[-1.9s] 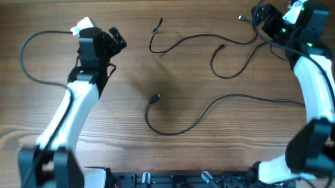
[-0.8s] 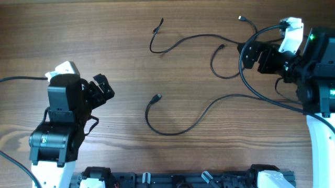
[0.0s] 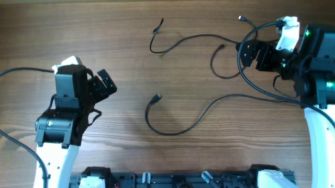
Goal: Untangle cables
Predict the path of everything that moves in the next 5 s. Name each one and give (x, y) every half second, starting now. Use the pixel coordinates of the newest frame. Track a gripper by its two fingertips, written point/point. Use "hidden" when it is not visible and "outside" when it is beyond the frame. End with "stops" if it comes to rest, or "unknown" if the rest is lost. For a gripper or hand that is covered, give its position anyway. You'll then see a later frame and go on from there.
robot's left gripper: (81, 88)/(108, 75) (81, 88)/(108, 74) (80, 88)/(107, 75) (74, 92)/(101, 79) (73, 93)/(100, 79) (74, 79)/(94, 70) (76, 88)/(98, 83) (79, 95)/(101, 91) (86, 102)/(110, 96) (89, 101)/(115, 98) (90, 100)/(116, 98)

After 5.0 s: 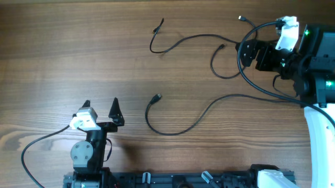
robot's right gripper: (237, 45)/(261, 48) (237, 45)/(261, 48) (237, 45)/(261, 48) (237, 45)/(261, 48) (238, 45)/(262, 48) (240, 45)/(266, 45) (235, 66)/(262, 57) (228, 88)/(257, 74) (227, 101)/(255, 89) (232, 100)/(260, 93) (235, 99)/(262, 94)

